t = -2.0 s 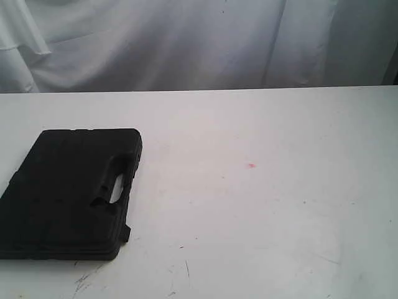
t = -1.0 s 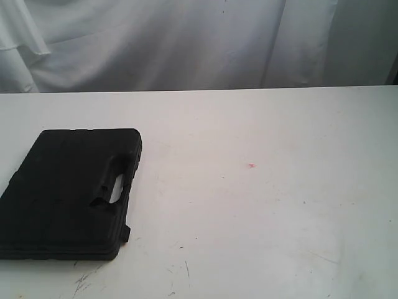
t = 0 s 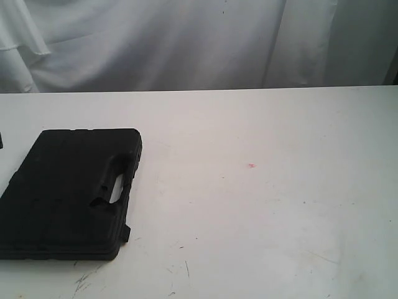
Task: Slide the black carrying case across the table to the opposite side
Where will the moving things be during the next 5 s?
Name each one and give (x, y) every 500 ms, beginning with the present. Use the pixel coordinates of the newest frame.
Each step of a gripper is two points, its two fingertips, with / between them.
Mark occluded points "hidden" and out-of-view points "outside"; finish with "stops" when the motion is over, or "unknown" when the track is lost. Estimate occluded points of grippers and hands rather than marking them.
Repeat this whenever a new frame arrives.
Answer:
black carrying case: (67, 192) (67, 192) (67, 192) (67, 192) (74, 192) (91, 193) (110, 193) (141, 192) (168, 189) (183, 186) (190, 186)
robot's left gripper: outside (58, 143)/(58, 143) (124, 165)/(124, 165) (130, 168)/(151, 167) (126, 174)/(146, 173) (140, 180)/(148, 179) (177, 180)/(185, 179) (204, 180)/(212, 178) (236, 175)/(244, 173) (243, 172)/(251, 169) (250, 172)/(258, 170)

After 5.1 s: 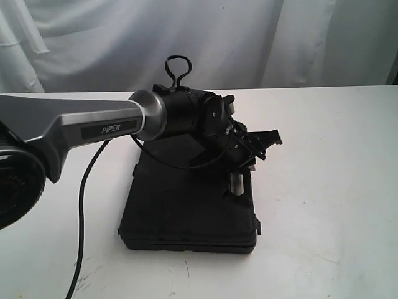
robot's left gripper: (251, 171)/(259, 168) (254, 169)/(262, 166) (246, 166)/(268, 159) (246, 149)/(266, 145) (192, 118)/(192, 118) (111, 128)/(111, 128) (69, 123)/(69, 123) (43, 161)/(43, 161) outside outside outside

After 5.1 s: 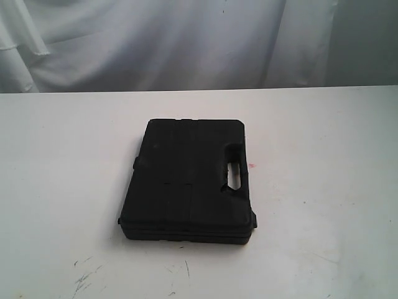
robot's right gripper: outside outside outside outside outside outside outside outside outside outside (367, 134)/(367, 134)

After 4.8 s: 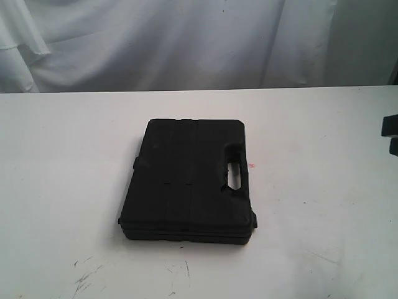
black carrying case: (190, 180) (190, 180) (190, 180) (190, 180) (192, 181) (214, 183) (259, 178) (275, 178) (292, 178) (302, 178) (303, 178)
robot's right gripper: (395, 148)/(395, 148) (317, 128)/(317, 128) (250, 130)/(267, 130) (237, 161)/(256, 162) (236, 167)/(249, 167) (257, 170)/(266, 170) (303, 166)/(312, 166) (315, 165)/(324, 165) (338, 166)/(347, 166) (342, 167)/(351, 167) (336, 164)/(364, 164)

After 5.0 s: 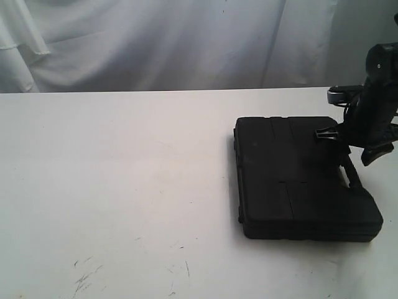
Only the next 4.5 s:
robot's right gripper: (336, 164)/(364, 164) (356, 96)/(363, 97) outside outside outside outside outside outside stops

